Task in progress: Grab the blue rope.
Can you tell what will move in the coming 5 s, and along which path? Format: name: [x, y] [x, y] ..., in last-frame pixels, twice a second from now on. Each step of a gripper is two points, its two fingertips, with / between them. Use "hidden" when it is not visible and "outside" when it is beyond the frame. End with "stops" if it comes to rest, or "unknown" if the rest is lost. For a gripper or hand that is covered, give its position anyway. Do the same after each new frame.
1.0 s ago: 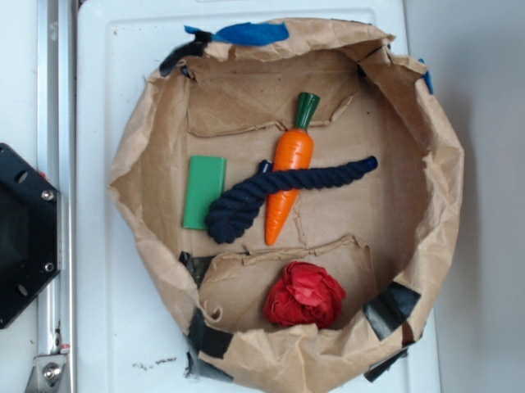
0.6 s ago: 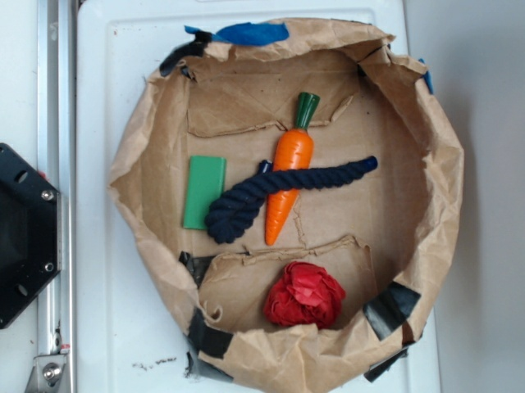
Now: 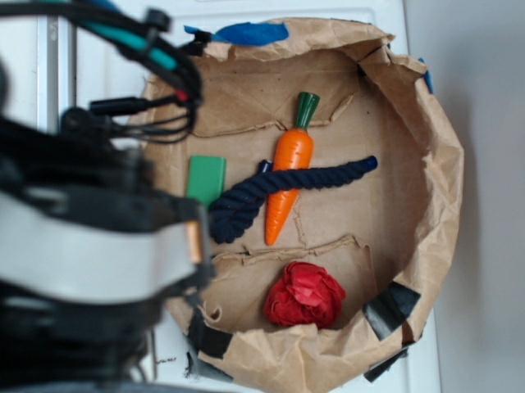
black robot gripper: [139, 205]/[135, 287] [231, 192]/[222, 265] [280, 151]/[274, 219] [336, 121]/[333, 185] [398, 98]/[395, 160] [342, 127]/[340, 185] [324, 147]/[321, 202] [336, 146]/[333, 201] [342, 147]/[340, 200] [335, 146]/[333, 194] [331, 147]/[328, 191]

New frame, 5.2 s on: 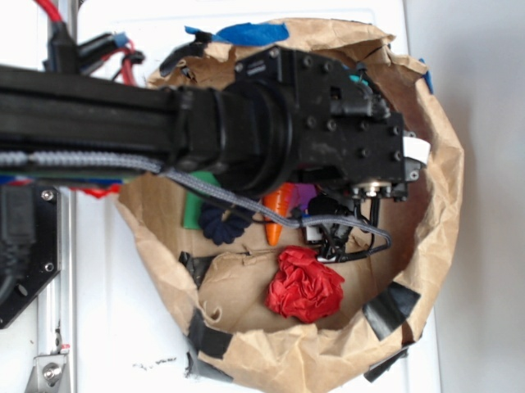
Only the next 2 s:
dark blue rope: [261, 190] [260, 191] [256, 202] [245, 199] [240, 185]
crumpled red paper: [304, 286] [306, 281] [312, 291] [313, 299] [309, 297]
black robot gripper: [330, 147]/[326, 190] [329, 162]/[327, 179] [328, 159]/[326, 176] [326, 146]/[325, 163] [326, 136]/[326, 154]

